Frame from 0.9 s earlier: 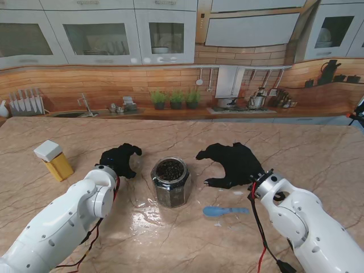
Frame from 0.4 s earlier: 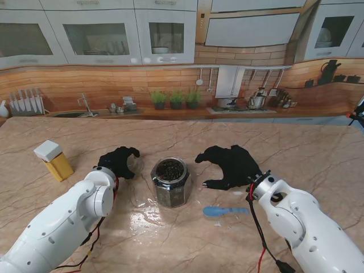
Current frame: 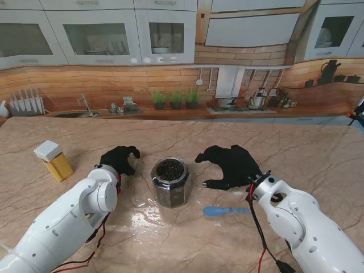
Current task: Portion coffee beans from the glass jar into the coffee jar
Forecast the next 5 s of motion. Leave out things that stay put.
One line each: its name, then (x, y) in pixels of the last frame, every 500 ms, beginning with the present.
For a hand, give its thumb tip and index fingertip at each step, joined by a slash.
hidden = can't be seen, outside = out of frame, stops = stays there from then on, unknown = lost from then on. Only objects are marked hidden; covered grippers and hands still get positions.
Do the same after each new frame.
clear glass jar lid: (130, 163) (130, 163) (130, 164) (129, 171) (130, 161) (136, 152) (158, 161) (168, 165) (175, 167) (174, 165) (171, 166)
left hand: (133, 172)/(138, 156) (134, 172)/(139, 157) (131, 175)/(137, 159) (130, 182)/(140, 168) (128, 172)/(141, 158) (131, 162)/(147, 148) (150, 171)/(169, 157) (160, 174)/(180, 162) (167, 175)/(187, 164) (167, 174)/(187, 162) (164, 175)/(183, 163)
right hand: (204, 184)/(197, 161) (202, 184)/(195, 162) (201, 183)/(193, 160) (200, 183)/(193, 160) (200, 183)/(193, 161) (200, 184)/(193, 161) (206, 182)/(200, 159) (209, 183)/(204, 160) (211, 185)/(206, 162) stops

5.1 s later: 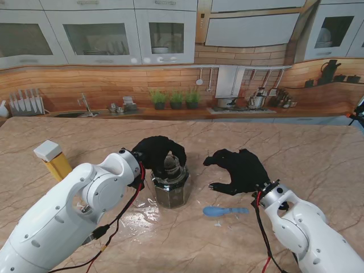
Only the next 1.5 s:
left hand: (163, 176)/(183, 164) (166, 177)/(182, 163) (170, 176)/(182, 158) (172, 171)/(177, 146)

